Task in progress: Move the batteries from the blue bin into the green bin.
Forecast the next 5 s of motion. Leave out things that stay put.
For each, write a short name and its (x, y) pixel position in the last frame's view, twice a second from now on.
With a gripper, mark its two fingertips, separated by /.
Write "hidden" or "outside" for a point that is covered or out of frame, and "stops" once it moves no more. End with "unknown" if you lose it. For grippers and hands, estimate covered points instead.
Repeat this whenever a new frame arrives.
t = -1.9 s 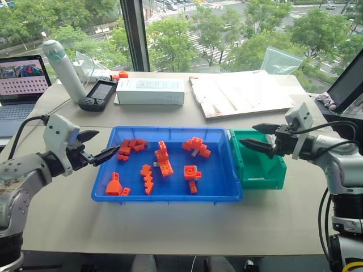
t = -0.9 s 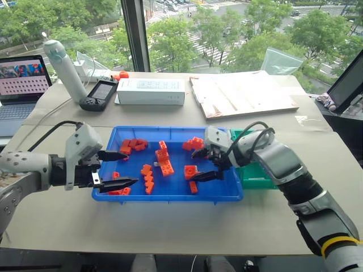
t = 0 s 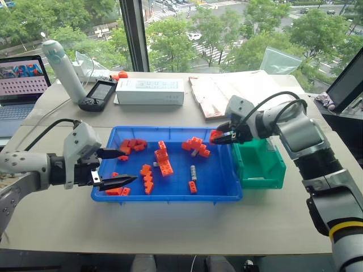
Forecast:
gray battery: (194, 173) (194, 173) (194, 173) (195, 170) (196, 179) (184, 172) (182, 171) (188, 171) (232, 146) (251, 151) (253, 154)
chunky orange block: (217, 137) (205, 142) (208, 143) hidden hidden (208, 143) hidden hidden (208, 143) stops
small orange brick: (193, 187) (193, 187) (193, 187) (189, 182) (179, 173) (177, 173) (175, 171) (173, 165) stops
left gripper: (126, 153)/(138, 177) (128, 153)/(140, 177) (128, 153)/(139, 177) (125, 154)/(138, 177) (125, 154)/(138, 177) (128, 155)/(140, 178) (126, 155)/(137, 178) (126, 154)/(138, 177) (132, 152)/(144, 175) (135, 150)/(146, 173) (131, 150)/(142, 174)
right gripper: (216, 129)/(211, 141) (206, 133)/(203, 155) (193, 161)/(193, 182) (189, 164)/(190, 181) (192, 168)/(191, 171) (198, 158)/(198, 174) (178, 160)/(179, 175) (188, 166)/(188, 174) (235, 143)/(233, 149) (245, 130)/(240, 143) (197, 124)/(190, 142)

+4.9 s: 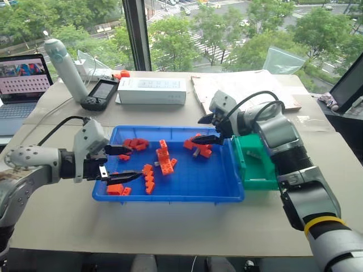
V-shaped orange brick assembly: (196, 144) (196, 144) (216, 127) (235, 109) (229, 111) (208, 130) (195, 169) (201, 185) stops
left gripper: (132, 150)/(143, 173) (128, 151)/(139, 175) (132, 149)/(144, 171) (136, 146)/(149, 168) (138, 143)/(151, 164) (134, 142)/(148, 163) (131, 143)/(145, 163) (130, 144)/(144, 164) (127, 144)/(142, 165) stops
right gripper: (197, 122)/(191, 141) (197, 130)/(189, 147) (219, 114)/(211, 127) (242, 99)/(233, 108) (236, 101)/(228, 111) (214, 119)/(207, 130) (194, 143)/(190, 158) (193, 134)/(191, 155) (192, 140)/(193, 159) (194, 146)/(192, 158) (196, 148)/(194, 154)

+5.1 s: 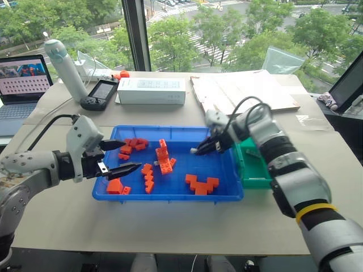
gray battery: (196, 151) (257, 140) (250, 160) hidden hidden hidden hidden hidden hidden hidden (253, 161)
gray battery: (161, 164) (161, 164) (161, 164) (162, 165) (167, 173) (176, 188) (181, 192) (181, 192) (204, 174) (226, 155) (251, 140)
small orange brick: (172, 163) (172, 163) (172, 163) (173, 162) (177, 159) (183, 163) (178, 167) stops
tall stepped orange brick assembly: (163, 158) (163, 158) (163, 158) (166, 157) (179, 155) (189, 157) stops
left gripper: (126, 143)/(142, 164) (134, 133)/(149, 152) (108, 142)/(122, 162) (102, 143)/(118, 164) (102, 141)/(119, 161) (105, 139)/(123, 160) (108, 138)/(124, 159) (107, 139)/(124, 160) (115, 128)/(132, 149) (122, 117)/(140, 138) (129, 110)/(147, 130)
right gripper: (196, 148)/(194, 154) (258, 137)/(254, 143) (218, 124)/(211, 136) (165, 133)/(155, 143) (172, 135)/(167, 141) (181, 135)/(177, 142) (183, 176)/(186, 194) (174, 177)/(183, 194) (199, 163)/(204, 176) (225, 149)/(225, 158) (254, 137)/(250, 143)

